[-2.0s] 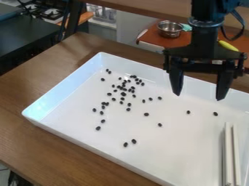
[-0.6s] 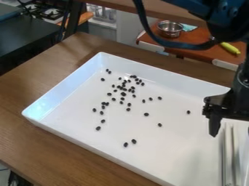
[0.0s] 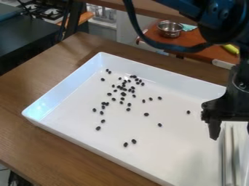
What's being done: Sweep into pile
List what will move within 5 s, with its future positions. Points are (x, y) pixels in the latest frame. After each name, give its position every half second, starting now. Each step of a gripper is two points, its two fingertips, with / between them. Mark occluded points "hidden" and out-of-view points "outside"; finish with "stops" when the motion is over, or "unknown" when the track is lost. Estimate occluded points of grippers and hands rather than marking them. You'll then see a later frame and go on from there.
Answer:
silver metal bar: (231, 156) (231, 156) (230, 156) (230, 156) (232, 156) (224, 151) (171, 124) (161, 99) (151, 74) (213, 101) (248, 134)
black robot gripper: (215, 140)/(248, 141) (220, 142)/(248, 139) (226, 144)/(248, 142) (218, 143)/(248, 142) (219, 144)/(244, 142) (214, 140)/(230, 139) (169, 117)/(183, 116) (158, 92)/(171, 91) (147, 68)/(159, 65) (209, 94)/(222, 91) (246, 127)/(248, 126)

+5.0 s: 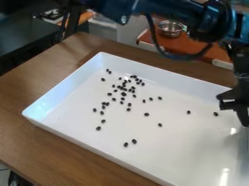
silver metal bar: (248, 134) (240, 130) (198, 120) (175, 103) (194, 103) (225, 115) (213, 124) (174, 112) (164, 102) (199, 105) (222, 123)
black robot gripper: (246, 127)/(248, 126) (237, 122)/(242, 121) (192, 113)/(207, 112) (171, 96)/(184, 94) (189, 95)/(204, 93) (220, 107)/(236, 106) (208, 116)/(224, 116) (170, 104)/(184, 103) (160, 94)/(173, 92) (194, 97)/(209, 95) (216, 115)/(232, 114)

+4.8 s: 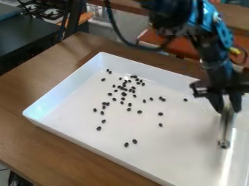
silver metal bar: (228, 120) (213, 126) (179, 112) (141, 97) (109, 86) (147, 93) (187, 143) (162, 133) (128, 116) (109, 93) (124, 87)
black beans: (127, 97) (127, 97) (126, 97) (120, 96) (106, 92) (105, 91) (105, 91) (105, 91) (104, 91) stops
black robot gripper: (221, 113)/(237, 112) (208, 118)/(223, 117) (175, 104)/(188, 103) (138, 89)/(150, 89) (107, 78)/(119, 78) (143, 86)/(157, 85) (182, 130)/(198, 132) (159, 122)/(173, 124) (125, 105)/(137, 106) (105, 83)/(117, 86) (120, 79)/(132, 79)

